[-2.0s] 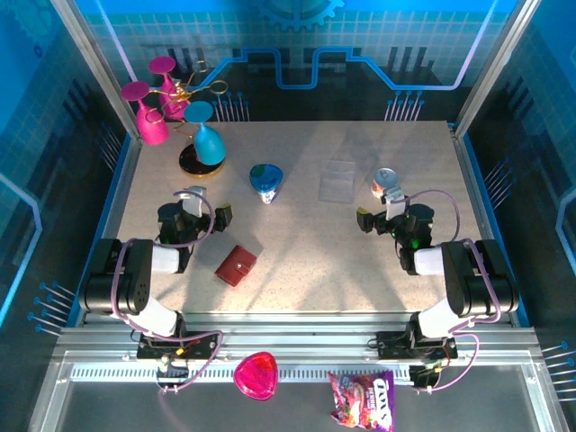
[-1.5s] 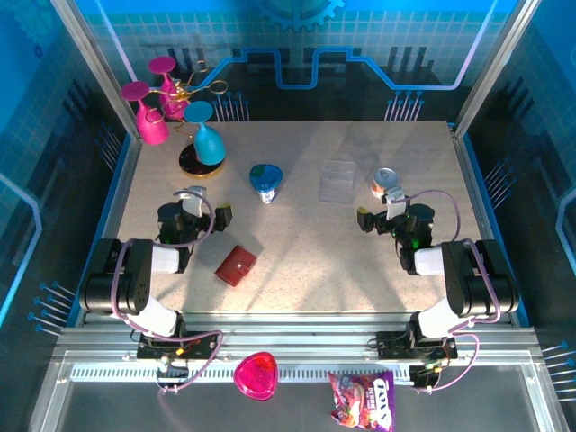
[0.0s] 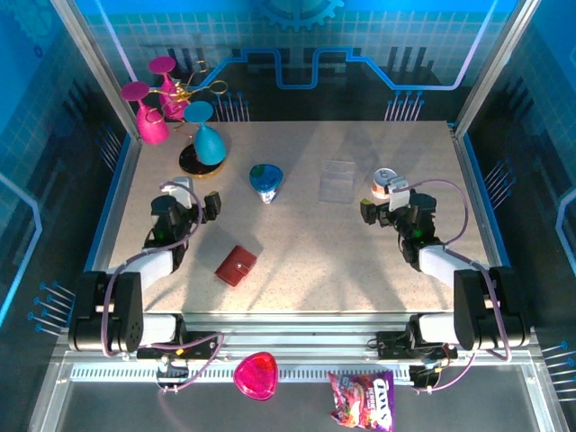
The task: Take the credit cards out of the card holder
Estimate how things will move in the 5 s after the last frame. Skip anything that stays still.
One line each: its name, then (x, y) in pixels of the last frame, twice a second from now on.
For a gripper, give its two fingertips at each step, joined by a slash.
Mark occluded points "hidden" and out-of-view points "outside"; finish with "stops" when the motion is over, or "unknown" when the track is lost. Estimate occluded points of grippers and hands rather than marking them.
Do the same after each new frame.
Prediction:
clear plastic card stand: (337, 181) (337, 181) (337, 181) (337, 181) (338, 181) (338, 181) (336, 185) (322, 201) (314, 209) stops
robot's left gripper: (184, 194)/(214, 193) (189, 195)/(217, 188) (197, 200)/(224, 191) (192, 204)/(221, 200) (190, 206)/(219, 202) (188, 206)/(217, 202) (188, 206)/(217, 201) (193, 210)/(221, 203) (201, 219)/(226, 209) (215, 231)/(239, 222) (220, 252)/(249, 248)
robot's right gripper: (366, 200)/(395, 191) (363, 192)/(391, 189) (359, 175)/(374, 177) (354, 165)/(364, 167) (351, 165)/(357, 167) (350, 168)/(354, 169) (350, 173)/(352, 174) (330, 194)/(332, 194) (328, 194)/(331, 195) (324, 194)/(332, 195) (326, 191)/(335, 192)

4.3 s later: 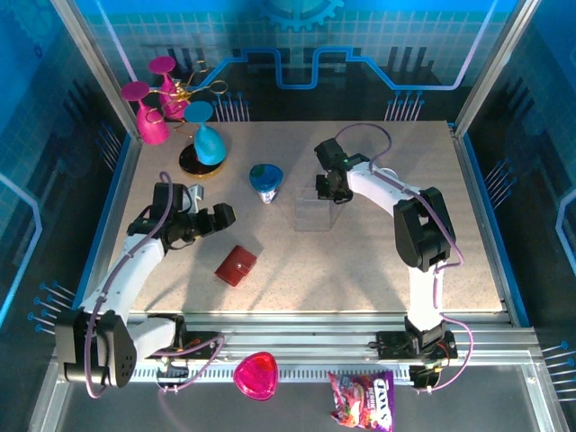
red card holder: (236, 266) (236, 266) (238, 266) (247, 266) (256, 266) (267, 266) (286, 266) (298, 266) stops
robot's left gripper: (208, 227)/(233, 217) (224, 245)/(251, 241) (223, 260)/(253, 257) (227, 267)/(257, 266) (233, 270)/(259, 272) (258, 266)/(284, 268) (278, 269)/(306, 270) (277, 266)/(305, 263) (266, 256)/(283, 248) (278, 252)/(283, 249) (283, 253)/(285, 252)
robot's right gripper: (326, 194)/(330, 194) (325, 192)/(334, 193) (327, 194)/(337, 195) (327, 194)/(337, 195) (330, 195)/(340, 197) (334, 199)/(345, 201) (341, 206)/(351, 208) (334, 212)/(345, 214) (314, 232)/(324, 233) (304, 257)/(313, 256) (298, 263)/(307, 261)

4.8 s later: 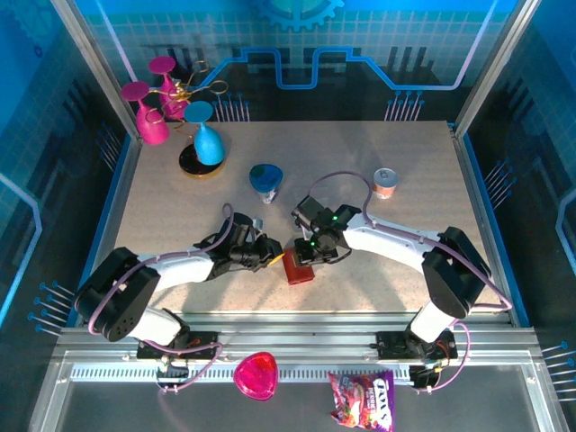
robot's left gripper: (281, 254)/(283, 252) (286, 256)/(286, 256) (284, 258)/(284, 258) (284, 258)/(284, 258) (287, 260)/(287, 260) (289, 260)/(289, 260) (291, 260)/(291, 260) (292, 260)/(292, 260) (291, 260)/(291, 260) (291, 260)/(292, 259) (283, 241)/(288, 236)
robot's right gripper: (300, 262)/(309, 260) (298, 263)/(307, 261) (296, 262)/(305, 260) (297, 264)/(304, 262) (298, 264)/(303, 263) (298, 263)/(302, 263) (301, 262)/(304, 263) (307, 260)/(311, 262) (315, 260)/(323, 262) (315, 260)/(319, 261) (318, 253)/(320, 254)

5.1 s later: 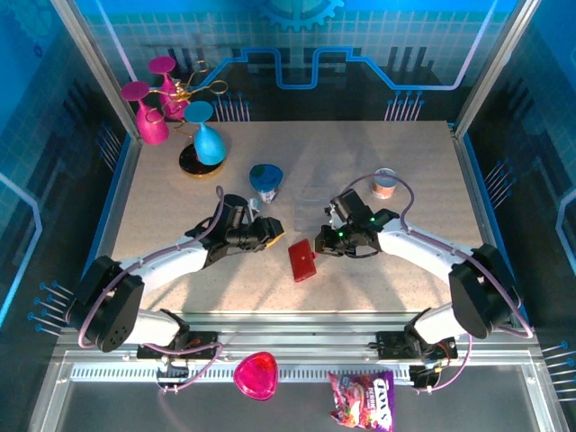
red card holder: (301, 260) (296, 260) (290, 259) (291, 259) (296, 257) (302, 258) (305, 259) stops
robot's left gripper: (279, 236)/(284, 231) (271, 237)/(276, 233) (272, 241)/(277, 236) (286, 245)/(292, 241) (298, 249)/(304, 246) (312, 255)/(316, 252) (317, 255)/(320, 252) (317, 255)/(320, 253) (309, 251)/(312, 249) (290, 261)/(294, 260) (286, 265)/(290, 263)
robot's right gripper: (317, 250)/(318, 250) (304, 245)/(306, 245) (296, 247)/(297, 247) (312, 248)/(313, 248) (323, 248)/(324, 248) (339, 253)/(342, 253) (338, 245)/(349, 246) (320, 257)/(325, 257) (325, 262)/(330, 263) stops

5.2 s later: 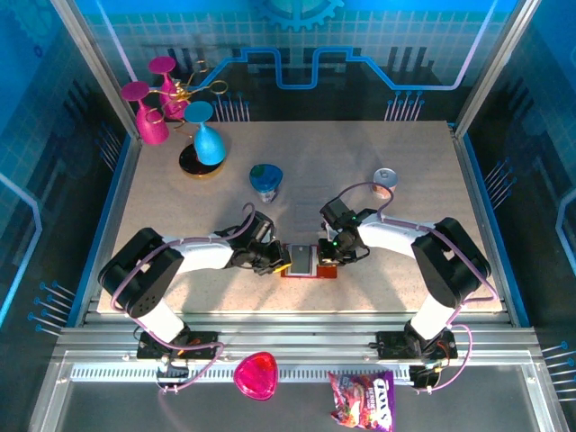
robot's left gripper: (286, 265)/(289, 264) (286, 258)/(289, 256) (300, 252)/(304, 251) (299, 257)/(302, 255) (297, 259)/(299, 258) (296, 259)/(299, 258) (296, 259)/(299, 258) (294, 257)/(297, 256) stops
robot's right gripper: (323, 264)/(326, 264) (323, 263)/(326, 264) (320, 259)/(323, 259) (308, 255)/(312, 256) (305, 256)/(309, 257) (304, 258)/(309, 259) (307, 258)/(312, 260) (307, 260)/(312, 262) (308, 261)/(312, 262) (307, 260)/(311, 261) (306, 257)/(308, 258)

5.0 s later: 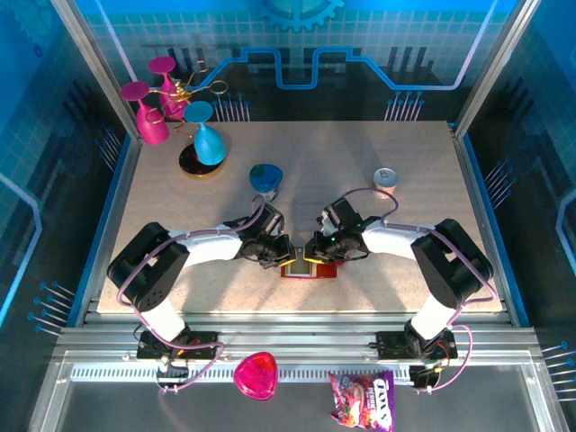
robot's right gripper: (306, 257)/(308, 258) (302, 257)/(310, 260) (305, 256)/(315, 259) (307, 256)/(320, 260) (309, 253)/(321, 257) (311, 253)/(321, 256) (307, 254)/(317, 258) (306, 255)/(317, 259) (310, 255)/(321, 259) (317, 253)/(326, 257) (320, 255)/(326, 259)

